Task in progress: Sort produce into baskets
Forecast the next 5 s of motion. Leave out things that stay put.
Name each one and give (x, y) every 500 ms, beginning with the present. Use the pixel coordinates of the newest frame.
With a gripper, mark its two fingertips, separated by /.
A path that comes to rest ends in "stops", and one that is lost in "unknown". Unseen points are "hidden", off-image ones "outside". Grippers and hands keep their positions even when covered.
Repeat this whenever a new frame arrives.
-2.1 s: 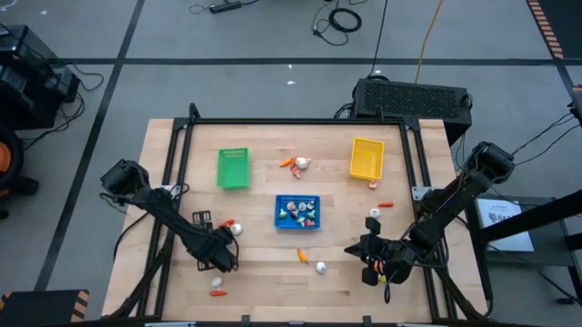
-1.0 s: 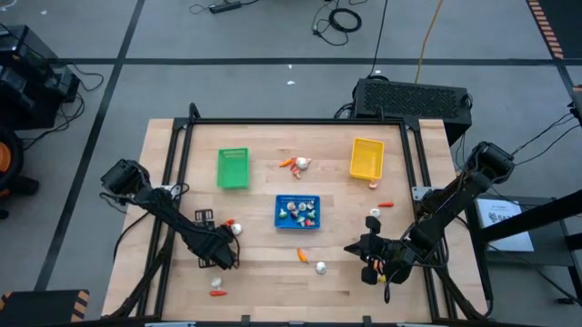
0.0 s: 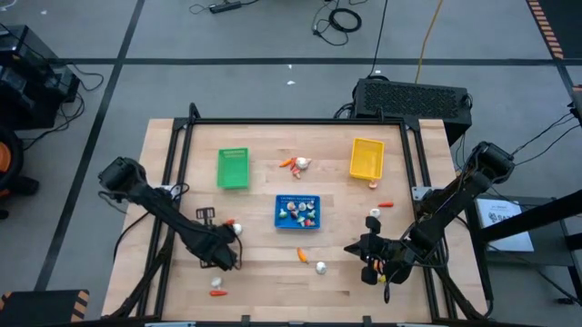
robot's left gripper: (212, 234)/(212, 235) (287, 231)/(288, 231) (296, 218)/(296, 219) (295, 208)/(297, 214) (294, 182)/(297, 186) (300, 168)/(304, 172) (294, 166)/(303, 173) (294, 170)/(303, 177) (296, 172)/(300, 176) (295, 174)/(298, 178) (300, 200)/(303, 205)
robot's right gripper: (344, 249)/(344, 249) (343, 248)/(343, 248) (344, 252)/(344, 252) (345, 252)/(345, 252) (344, 251)/(344, 251) (345, 251)/(345, 251) (345, 250)/(345, 250) (345, 249)/(345, 249) (345, 249)/(345, 249) (345, 249)/(345, 249) (346, 236)/(346, 236)

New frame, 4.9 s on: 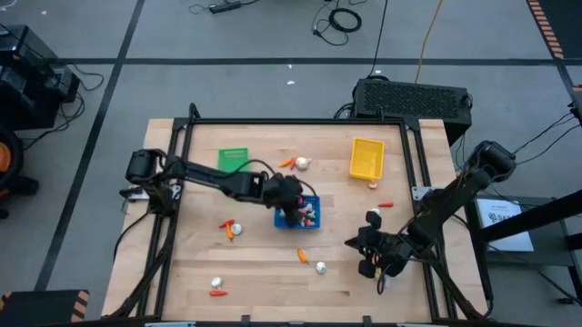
robot's left gripper: (301, 199)/(303, 204) (299, 203)/(302, 208) (297, 198)/(303, 210) (295, 190)/(301, 203) (294, 190)/(301, 203) (294, 190)/(300, 203) (294, 191)/(300, 205) (277, 200)/(281, 215) (259, 208)/(263, 223) (273, 214)/(277, 229) (274, 205)/(279, 219)
robot's right gripper: (345, 242)/(345, 242) (356, 204)/(356, 204) (367, 192)/(369, 190) (369, 187)/(379, 183) (368, 185)/(378, 182) (367, 185)/(378, 182) (369, 186)/(373, 185) (340, 199)/(344, 196) (300, 211)/(303, 207) (296, 217)/(301, 210) (295, 237)/(300, 227)

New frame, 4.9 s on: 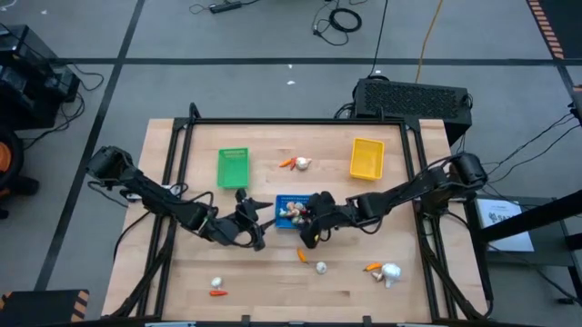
robot's left gripper: (274, 205)/(280, 219) (273, 205)/(278, 220) (273, 205)/(278, 220) (273, 205)/(278, 220) (273, 206)/(278, 220) (273, 206)/(278, 220) (276, 208)/(281, 221) (271, 198)/(278, 210) (248, 188)/(258, 200) (253, 191)/(261, 203) (257, 195)/(264, 208)
robot's right gripper: (294, 226)/(299, 216) (309, 275)/(312, 264) (320, 273)/(325, 262) (317, 269)/(323, 259) (320, 265)/(322, 262) (321, 260)/(323, 258) (345, 211)/(348, 208) (362, 167)/(365, 166) (363, 157)/(366, 156) (363, 152)/(371, 149) (354, 168)/(366, 162)

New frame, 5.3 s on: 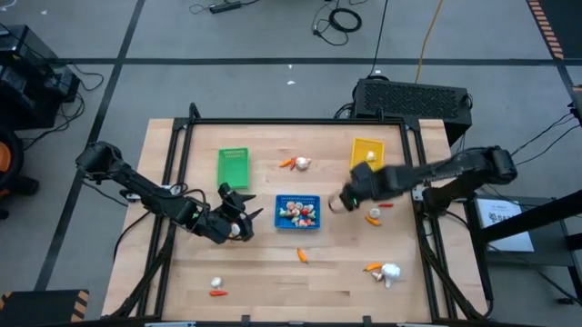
orange chili pepper: (372, 221) hidden hidden hidden hidden hidden hidden hidden (368, 238) stops
robot's left gripper: (257, 196)/(264, 209) (259, 198)/(265, 211) (259, 198)/(265, 211) (259, 198)/(265, 211) (259, 198)/(265, 211) (259, 199)/(265, 212) (259, 199)/(265, 212) (259, 199)/(265, 212) (261, 199)/(267, 211) (263, 215)/(266, 228) (247, 218)/(253, 229)
robot's right gripper: (354, 191)/(366, 183) (361, 209)/(374, 204) (365, 211)/(376, 207) (368, 211)/(376, 209) (366, 216)/(373, 213) (370, 227)/(377, 224) (372, 228)/(377, 226) (381, 212)/(382, 212) (375, 175)/(375, 175) (372, 159)/(372, 159) (370, 158)/(373, 156)

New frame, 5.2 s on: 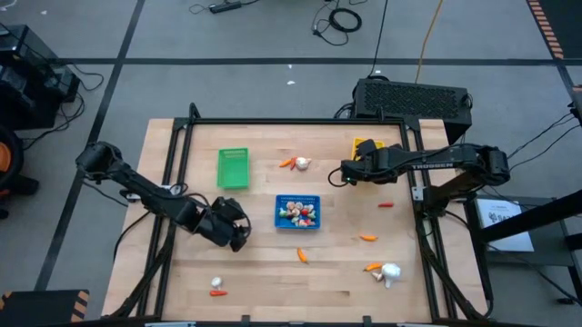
white garlic bulb: hidden hidden hidden (236, 229) (236, 229) (236, 229) (236, 229) (239, 225) (265, 233) (273, 233) (278, 230)
robot's left gripper: (246, 218)/(252, 229) (235, 218)/(242, 229) (230, 217)/(238, 227) (231, 220)/(239, 231) (229, 221)/(237, 231) (235, 222)/(240, 231) (235, 224)/(238, 229) (239, 223)/(239, 224) (266, 232)/(266, 233) (271, 231)/(271, 231) (275, 229)/(275, 229)
robot's right gripper: (369, 158)/(374, 156) (361, 166)/(368, 162) (339, 187)/(345, 182) (335, 191)/(341, 187) (335, 191)/(341, 187) (335, 191)/(341, 187) (335, 191)/(341, 187) (330, 198)/(335, 193) (300, 230)/(302, 221) (283, 243)/(288, 221) (280, 240)/(287, 216)

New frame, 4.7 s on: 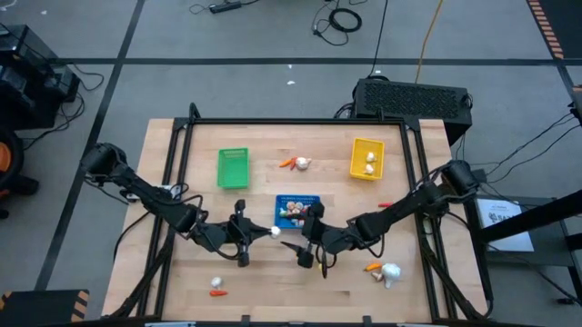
white garlic bulb: (275, 232) (280, 229) (286, 226) (289, 226) (290, 227) (296, 224) hidden hidden hidden hidden (360, 162)
robot's left gripper: (272, 232)/(272, 232) (276, 229)/(276, 229) (284, 224)/(284, 224) (284, 225)/(284, 226) (284, 225)/(284, 227) (277, 217)/(279, 227) (270, 214)/(273, 224) stops
robot's right gripper: (281, 240)/(288, 216) (279, 239)/(286, 215) (279, 239)/(285, 214) (279, 234)/(284, 215) (281, 231)/(282, 224) (306, 215)/(308, 208) (356, 173)/(361, 168) (364, 160)/(370, 156) (362, 158)/(375, 152) (339, 188)/(351, 180) (344, 257)/(354, 248)

